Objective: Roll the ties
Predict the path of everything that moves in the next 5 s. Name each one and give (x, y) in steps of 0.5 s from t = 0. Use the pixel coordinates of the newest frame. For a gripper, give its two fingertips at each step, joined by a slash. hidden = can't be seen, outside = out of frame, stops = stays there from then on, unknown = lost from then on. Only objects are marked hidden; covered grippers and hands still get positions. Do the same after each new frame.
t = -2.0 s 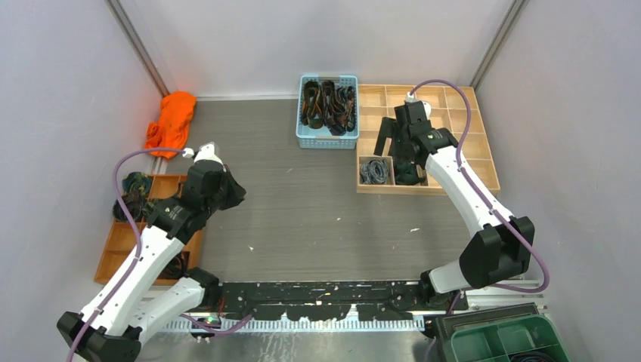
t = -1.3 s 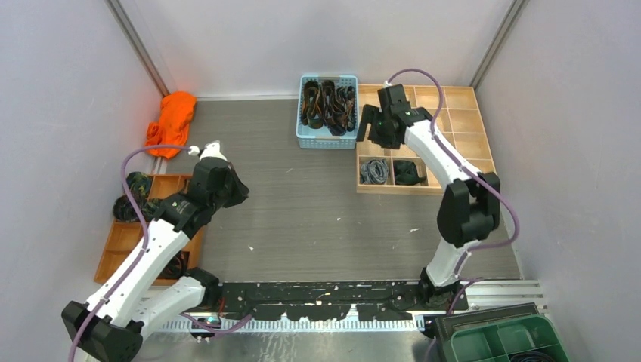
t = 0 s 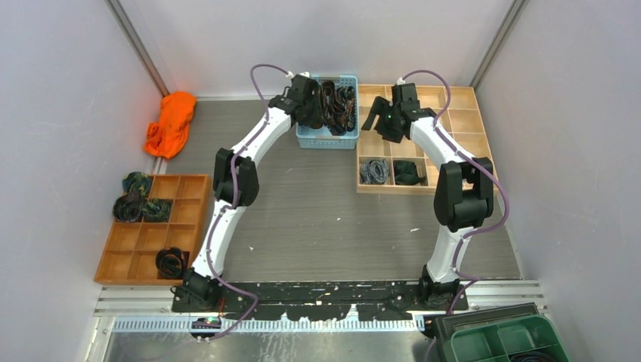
blue plastic basket: (327, 111) (327, 111) (326, 112) (324, 117) (324, 127) (324, 133) (324, 133) (324, 133) (324, 132) (324, 131) (324, 109)
brown paisley tie: (330, 106) (330, 106) (328, 106) (327, 110) (328, 124) (328, 131) (327, 132) (327, 132) (328, 130) (345, 113) (359, 133)
robot's left gripper: (313, 120)/(321, 118) (312, 122)/(322, 120) (307, 120)/(321, 117) (312, 120)/(312, 119) (319, 144)/(320, 144) (323, 152)/(329, 150) (308, 136)/(315, 135) (303, 144)/(310, 143) (314, 169)/(314, 169) (331, 178)/(331, 178) (351, 144)/(351, 144)
robot's right gripper: (363, 128)/(382, 137) (362, 131)/(381, 139) (361, 134)/(379, 142) (364, 135)/(379, 143) (364, 136)/(375, 142) (343, 119)/(355, 123) (333, 135)/(343, 137) (332, 139)/(337, 140) (336, 133)/(337, 133) (358, 72)/(359, 72) (371, 84)/(371, 84)

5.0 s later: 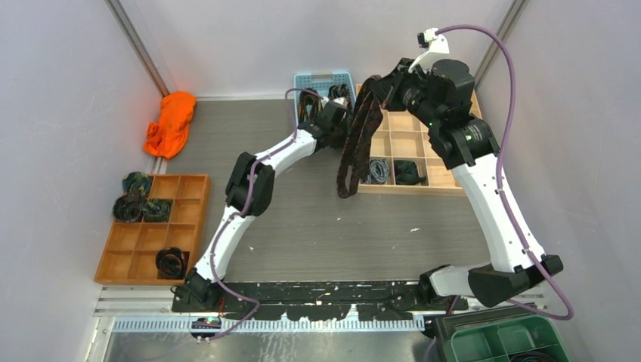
brown paisley tie: (361, 135) (367, 142) (314, 219) (294, 228) (312, 218) (312, 218) (312, 216) (312, 216) (310, 214) (305, 207) (299, 196)
robot's left gripper: (352, 143)/(352, 143) (315, 163)/(315, 163) (252, 169)/(252, 169) (233, 185)/(233, 185) (260, 199)/(260, 199) (293, 220)/(300, 222) (294, 253)/(311, 260) (302, 265)/(303, 265) (305, 225)/(305, 225) (279, 152)/(279, 152) (258, 129)/(258, 129)
robot's right gripper: (371, 84)/(372, 84) (376, 103)/(376, 103) (305, 179)/(305, 179) (308, 183)/(308, 183) (339, 181)/(340, 181) (335, 177)/(359, 174) (348, 172)/(376, 172) (353, 181)/(378, 181) (358, 183)/(382, 184) (342, 208)/(362, 206) (302, 223)/(306, 222)

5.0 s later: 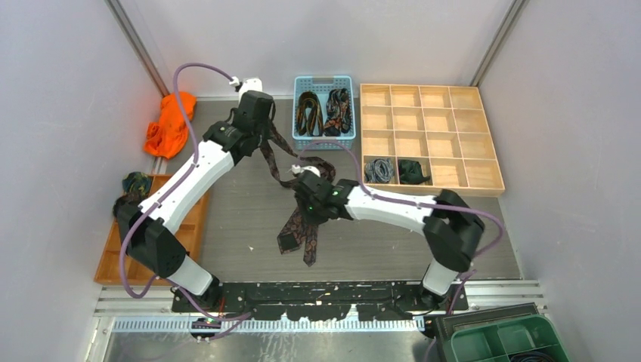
brown paisley tie: (299, 196) (296, 193) (309, 206) (310, 210) (311, 215) (327, 215) (336, 215) (341, 216) (346, 217) stops
robot's left gripper: (258, 129)/(258, 129) (247, 135)/(247, 135) (238, 147)/(238, 147) (233, 169)/(233, 169) (239, 175)/(239, 175) (239, 181)/(239, 181) (229, 190)/(233, 188) (202, 190)/(214, 183) (206, 186)/(214, 181) (247, 180)/(247, 180) (289, 194)/(289, 194)
robot's right gripper: (304, 223)/(309, 222) (298, 236)/(299, 235) (353, 253)/(357, 252) (365, 238)/(365, 238) (325, 243)/(325, 243) (356, 252)/(357, 252) (368, 246)/(368, 246) (388, 243)/(388, 243) (426, 230)/(426, 230) (374, 175)/(374, 175) (327, 177)/(327, 177)

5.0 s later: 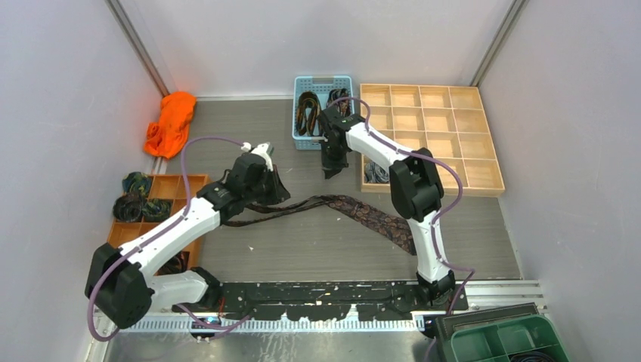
brown paisley tie: (348, 217) (350, 219) (358, 240) (359, 240) (359, 240) (357, 238) (351, 233) (347, 229) (347, 229) (359, 238) (355, 243)
robot's left gripper: (289, 194)/(289, 194) (297, 202)/(297, 202) (298, 224)/(298, 224) (299, 234)/(299, 234) (281, 220)/(281, 220) (268, 206)/(268, 206) (250, 201)/(250, 201) (238, 202)/(238, 202) (257, 236)/(257, 236) (263, 256)/(263, 256) (260, 254)/(260, 254)
robot's right gripper: (327, 177)/(327, 177) (317, 205)/(317, 205) (335, 248)/(335, 248) (330, 192)/(330, 192) (323, 238)/(323, 238) (325, 239)/(325, 239) (326, 219)/(326, 219) (300, 189)/(300, 189) (290, 201)/(290, 201) (284, 246)/(284, 246) (287, 246)/(287, 246)

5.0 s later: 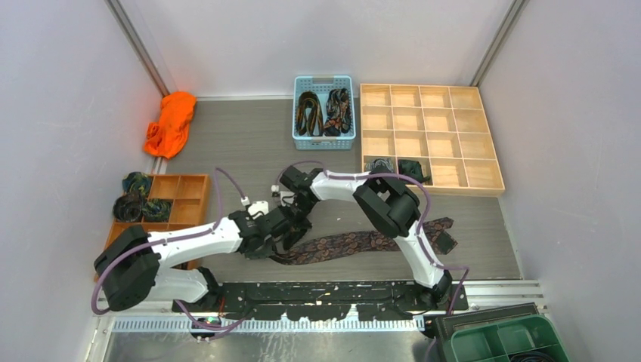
brown paisley tie: (356, 243) (353, 243) (353, 243) (353, 243) (352, 243) (347, 247) (342, 249) stops
robot's left gripper: (261, 254)/(261, 254) (229, 208)/(229, 208) (168, 184)/(168, 184) (155, 190)/(155, 190) (154, 193)/(154, 193) (156, 193)/(156, 193) (153, 186)/(153, 186) (154, 185)/(154, 185) (162, 183)/(162, 183) (202, 174)/(202, 174) (233, 178)/(233, 178)
robot's right gripper: (287, 247)/(287, 247) (285, 205)/(293, 203) (259, 239)/(279, 220) (258, 251)/(277, 231) (266, 252)/(270, 247) (262, 263)/(263, 262) (257, 277)/(257, 277) (265, 257)/(272, 256) (269, 228)/(286, 218) (322, 234)/(322, 234) (324, 247)/(324, 247)

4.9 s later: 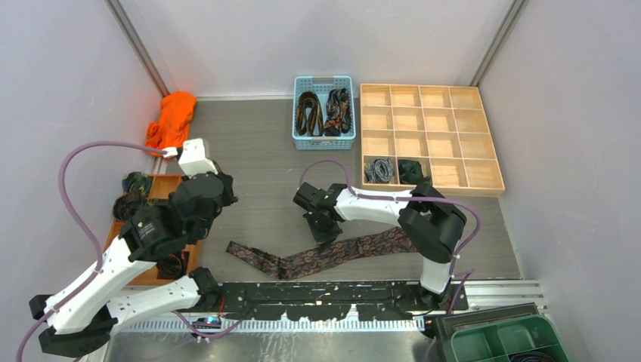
brown paisley tie: (339, 250) (342, 249) (362, 245) (382, 241) (392, 239) stops
robot's left gripper: (231, 176)/(231, 176) (235, 180)/(235, 180) (239, 183)/(239, 183) (243, 189)/(243, 189) (251, 188)/(251, 188) (249, 188)/(249, 188) (247, 189)/(247, 189) (248, 191)/(248, 191) (247, 192)/(247, 192) (246, 193)/(246, 193) (259, 191)/(259, 191)
robot's right gripper: (323, 246)/(323, 246) (326, 253)/(326, 252) (364, 244)/(364, 244) (387, 226)/(387, 226) (352, 236)/(363, 231) (339, 245)/(353, 239) (340, 246)/(343, 245) (341, 244)/(341, 244) (342, 234)/(342, 234) (340, 231)/(340, 231) (341, 229)/(357, 224)

